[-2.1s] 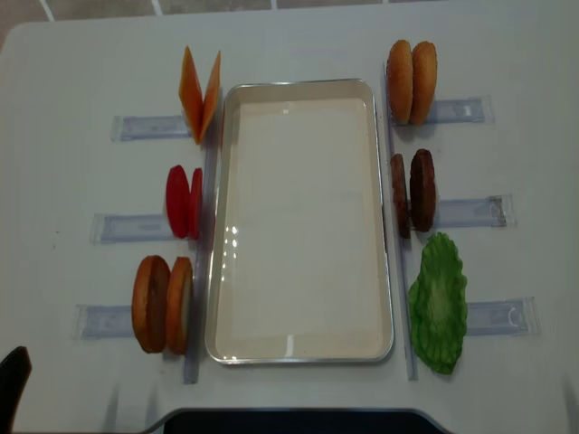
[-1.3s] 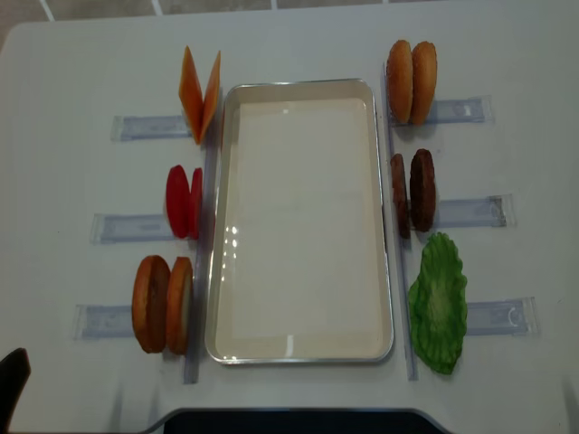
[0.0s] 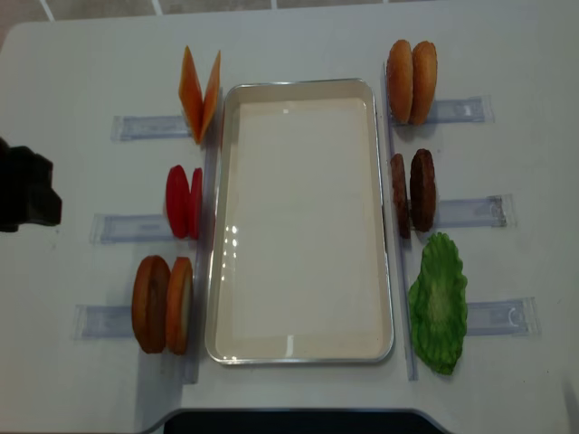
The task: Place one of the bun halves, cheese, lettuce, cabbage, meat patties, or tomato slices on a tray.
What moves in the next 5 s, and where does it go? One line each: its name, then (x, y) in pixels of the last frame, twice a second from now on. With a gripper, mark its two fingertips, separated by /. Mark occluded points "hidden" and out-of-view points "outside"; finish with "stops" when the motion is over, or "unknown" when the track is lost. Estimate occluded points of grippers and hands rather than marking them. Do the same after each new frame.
bun half with pale cut face: (179, 306) (179, 306) (179, 306) (179, 306) (179, 306) (179, 306) (179, 306) (178, 306) (176, 305) (176, 303) (182, 294)
black robot gripper: (14, 230)/(59, 222) (25, 223)/(67, 216) (75, 233)/(118, 230) (127, 263)/(170, 259) (147, 287)/(190, 285) (151, 295)/(193, 294) (155, 302)/(196, 303) (158, 305)/(193, 308) (162, 303)/(183, 307) (161, 300)/(182, 304) (160, 292)/(182, 295)

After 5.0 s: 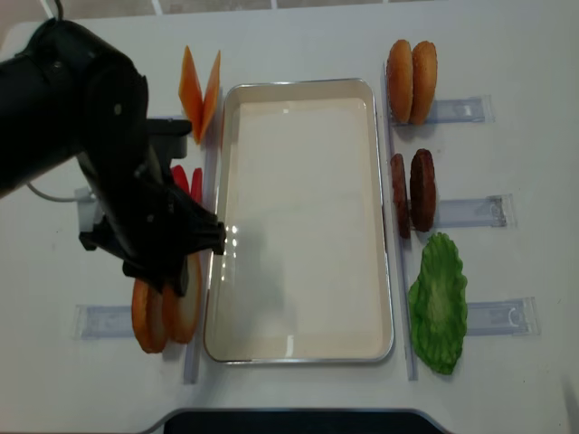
bun half with pale cut face: (182, 295) (190, 281) (238, 247) (282, 226) (303, 235) (310, 252) (310, 258) (301, 271) (298, 276) stops
black robot gripper: (160, 292)/(183, 296) (166, 281)/(189, 283) (213, 253)/(235, 251) (257, 235)/(277, 232) (280, 243)/(299, 240) (288, 258)/(306, 256) (285, 270)/(308, 266) (263, 279)/(301, 273) (229, 271)/(273, 271) (182, 247)/(232, 255) (152, 213)/(205, 220)

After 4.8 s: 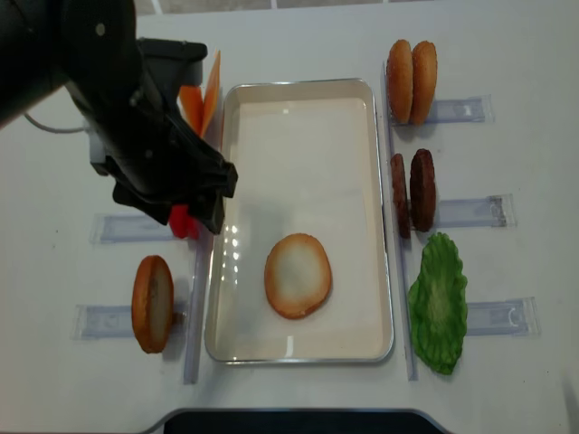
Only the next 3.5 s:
black robot gripper: (166, 224)/(218, 233) (122, 189)/(177, 192) (53, 173)/(109, 171) (10, 172)/(67, 168) (0, 210)/(33, 204) (0, 285)/(14, 281) (0, 341)/(4, 338) (0, 352)/(10, 350)

